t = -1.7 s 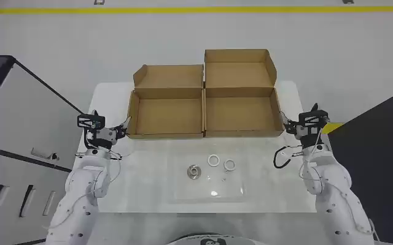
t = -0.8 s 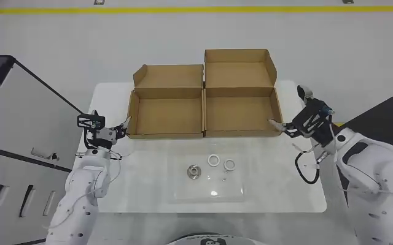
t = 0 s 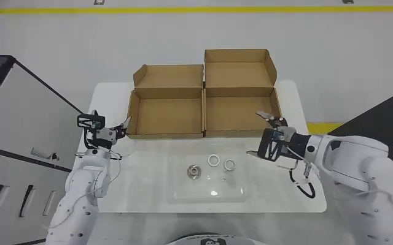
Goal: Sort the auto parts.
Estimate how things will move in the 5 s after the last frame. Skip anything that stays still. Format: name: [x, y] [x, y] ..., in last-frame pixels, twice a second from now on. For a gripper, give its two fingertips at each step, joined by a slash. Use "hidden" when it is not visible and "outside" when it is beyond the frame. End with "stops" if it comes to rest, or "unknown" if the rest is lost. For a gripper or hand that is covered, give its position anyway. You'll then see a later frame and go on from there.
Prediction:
right gripper: [246, 153]/[256, 112] [241, 158]/[246, 117] [236, 163]/[235, 123] [232, 171]/[226, 131] [231, 178]/[222, 140] [230, 182]/[219, 145] [228, 183]/[216, 148] [226, 185]/[213, 153] [224, 185]/[212, 157] [224, 183]/[214, 157] [224, 181]/[215, 157]

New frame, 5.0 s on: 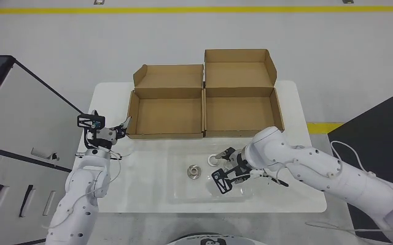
small silver bolt: [226, 171] hidden hidden hidden hidden hidden hidden hidden [218, 160] [220, 146] [225, 122]
right gripper: [224, 181]/[215, 157] [225, 176]/[219, 163] [225, 173]/[222, 168] [225, 173]/[223, 169] [225, 173]/[223, 170] [225, 173]/[223, 170] [224, 171]/[222, 168] [222, 168]/[220, 164] [220, 164]/[219, 161] [221, 148]/[221, 144] [226, 124]/[228, 121]

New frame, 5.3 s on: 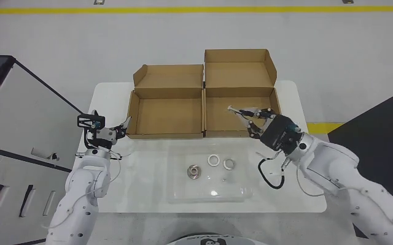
small silver bolt: [234, 110] [244, 104] [260, 100] [265, 101] [284, 120] [306, 130] [306, 133] [305, 136] [305, 137] [305, 137] [314, 140]
right gripper: [236, 113]/[238, 110] [246, 107]/[251, 103] [260, 105]/[265, 99] [263, 106]/[270, 99] [287, 126]/[277, 121] [309, 135]/[290, 134] [310, 138]/[288, 136] [311, 141]/[285, 139] [311, 141]/[284, 140] [311, 141]/[284, 140] [316, 145]/[289, 143]

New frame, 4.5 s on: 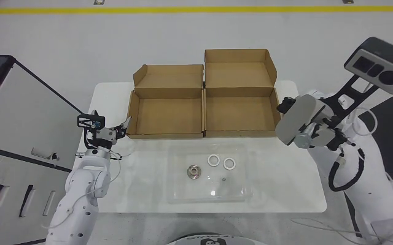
small silver bolt: [305, 137] [314, 140] [322, 143] [327, 145] [331, 146] [338, 151] [324, 148] [319, 145] [300, 135] [242, 104] [259, 99]
right gripper: [311, 141]/[284, 140] [316, 145]/[289, 143] [322, 148]/[294, 147] [324, 149]/[297, 148] [325, 150]/[298, 149] [329, 153]/[300, 154] [319, 151]/[290, 151] [317, 150]/[288, 149] [301, 141]/[278, 139] [246, 109]/[251, 101] [262, 102]/[263, 97]

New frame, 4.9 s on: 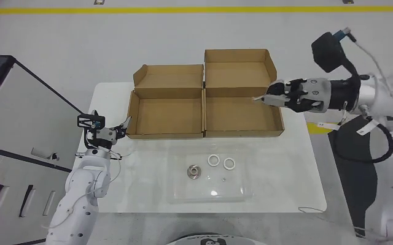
small silver bolt: [259, 98] [261, 101] [263, 104] [264, 107] [262, 109] [260, 111] [259, 113] [259, 114] stops
right gripper: [262, 101]/[263, 96] [263, 103]/[264, 99] [264, 105]/[265, 101] [265, 108]/[265, 104] [263, 109]/[262, 106] [261, 111]/[260, 108] [260, 113]/[259, 110] [260, 115]/[259, 112] [261, 117]/[259, 113] [261, 118]/[260, 111] [254, 115]/[262, 100]

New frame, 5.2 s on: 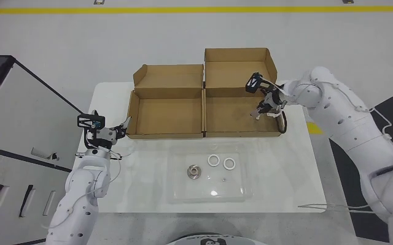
right gripper: [251, 115]/[262, 96] [255, 127]/[264, 99] [259, 140]/[266, 103] [255, 153]/[260, 110] [236, 164]/[238, 125] [230, 176]/[227, 139] [226, 183]/[223, 148] [223, 189]/[221, 156] [223, 187]/[222, 164] [223, 185]/[222, 170] [221, 184]/[221, 173]

